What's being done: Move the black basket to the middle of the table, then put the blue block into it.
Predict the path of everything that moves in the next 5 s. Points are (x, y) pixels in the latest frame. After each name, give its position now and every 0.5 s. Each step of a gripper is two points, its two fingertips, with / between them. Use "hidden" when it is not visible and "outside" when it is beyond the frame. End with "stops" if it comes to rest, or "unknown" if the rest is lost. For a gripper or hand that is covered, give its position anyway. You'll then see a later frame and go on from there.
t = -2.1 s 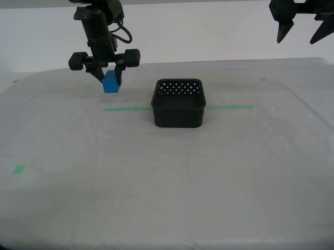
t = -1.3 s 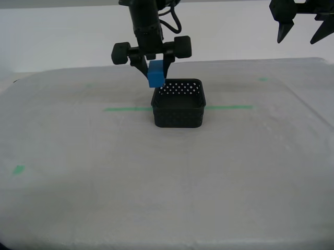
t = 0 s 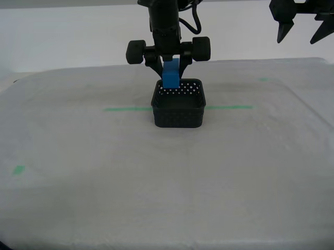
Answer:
blue block: (171, 73) (170, 102) stops
left gripper: (163, 79)/(180, 79) (158, 78)/(187, 78) (160, 78)/(192, 77) (160, 78)/(192, 78) (161, 78)/(192, 79) (150, 69)/(182, 69) (134, 52)/(166, 53) (114, 48)/(147, 48) (90, 48)/(124, 47) (69, 50)/(103, 49) (56, 54)/(89, 52)

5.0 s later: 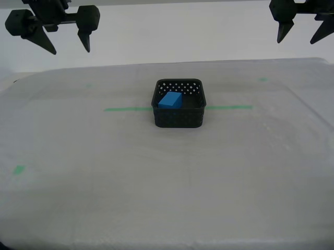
left gripper: (56, 54)/(89, 52) (44, 64)/(78, 64) (45, 64)/(79, 64) stops

